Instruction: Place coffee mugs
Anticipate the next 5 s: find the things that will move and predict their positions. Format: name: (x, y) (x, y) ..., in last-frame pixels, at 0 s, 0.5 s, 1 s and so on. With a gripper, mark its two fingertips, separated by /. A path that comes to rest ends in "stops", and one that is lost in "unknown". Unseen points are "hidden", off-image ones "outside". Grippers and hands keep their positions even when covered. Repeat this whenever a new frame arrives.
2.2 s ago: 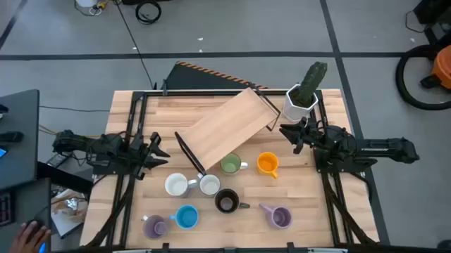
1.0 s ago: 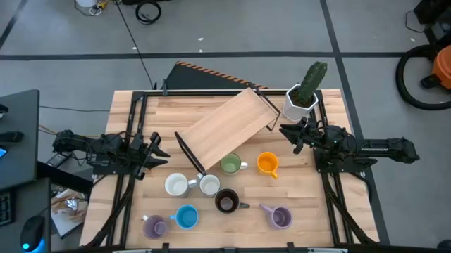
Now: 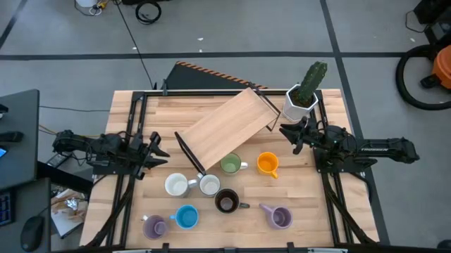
robot's left gripper: (169, 156)/(168, 161) (166, 148)/(165, 153) (166, 130)/(167, 135) (167, 125)/(168, 129) (178, 130)/(179, 134) (182, 130)/(183, 135) (183, 132)/(184, 136) (184, 134)/(185, 138) stops
robot's right gripper: (279, 128)/(280, 124) (282, 124)/(283, 120) (273, 134)/(274, 129) (266, 144)/(268, 138) (261, 164)/(262, 158) (266, 175)/(268, 164) (267, 177)/(267, 168) (269, 172)/(269, 171) (277, 162)/(277, 160) (269, 139)/(269, 137) (265, 119)/(265, 117)

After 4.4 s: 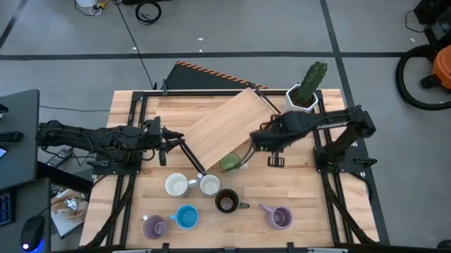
robot's right gripper: (271, 144)/(271, 142) (265, 122)/(266, 120) (262, 116)/(262, 114) (259, 115)/(259, 109) (270, 115)/(272, 107) (276, 118)/(277, 114) (263, 123)/(264, 120) (248, 127)/(249, 124) (243, 119)/(244, 116) (247, 112)/(248, 108) (262, 113)/(262, 103)

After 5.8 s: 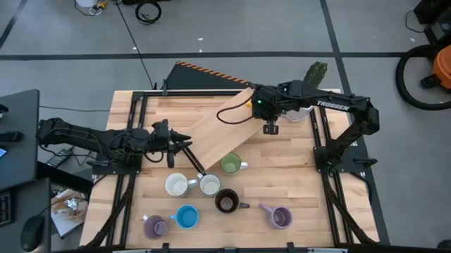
yellow mug: (259, 105) (259, 105) (259, 103) (256, 101) (256, 102) (255, 104) (258, 105) (260, 105) (260, 105) (257, 99) (253, 95)
robot's right gripper: (263, 116)/(263, 114) (260, 117)/(261, 116) (258, 113)/(259, 112) (253, 111)/(255, 107) (251, 111)/(254, 101) (265, 112)/(264, 103) (265, 114)/(264, 110) (264, 115)/(263, 113) (262, 113)/(262, 108) (261, 106)/(259, 100) (257, 103)/(256, 96)

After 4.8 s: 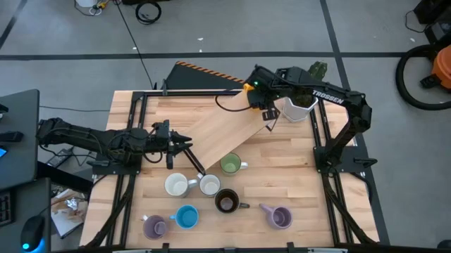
robot's right gripper: (258, 103)/(256, 97) (259, 100)/(257, 93) (257, 100)/(256, 93) (253, 98)/(252, 91) (255, 98)/(255, 91) (261, 99)/(260, 92) (256, 96)/(256, 90) (254, 97)/(253, 91) (245, 124)/(243, 117) (240, 163)/(238, 156) (238, 175)/(235, 168)

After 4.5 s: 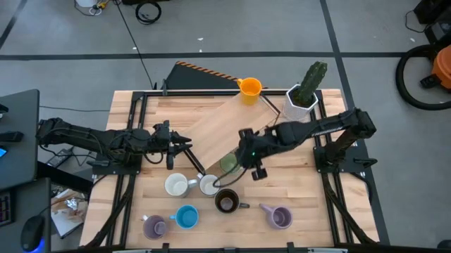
robot's right gripper: (240, 163)/(238, 156) (238, 175)/(235, 168) (240, 175)/(237, 169) (243, 174)/(242, 173) (251, 174)/(250, 173) (268, 165)/(268, 163) (272, 138)/(272, 137) (274, 120)/(274, 118) (272, 117)/(272, 115) (269, 116)/(269, 114) (269, 117)/(269, 112)

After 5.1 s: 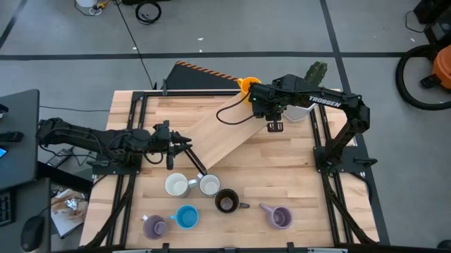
robot's right gripper: (269, 117)/(269, 111) (266, 113)/(266, 106) (272, 112)/(274, 103) (278, 113)/(281, 105) (275, 113)/(277, 107) (276, 114)/(278, 110) (274, 114)/(276, 111) (274, 114)/(276, 112) (272, 116)/(276, 112) (274, 115)/(279, 108) (270, 116)/(274, 106)

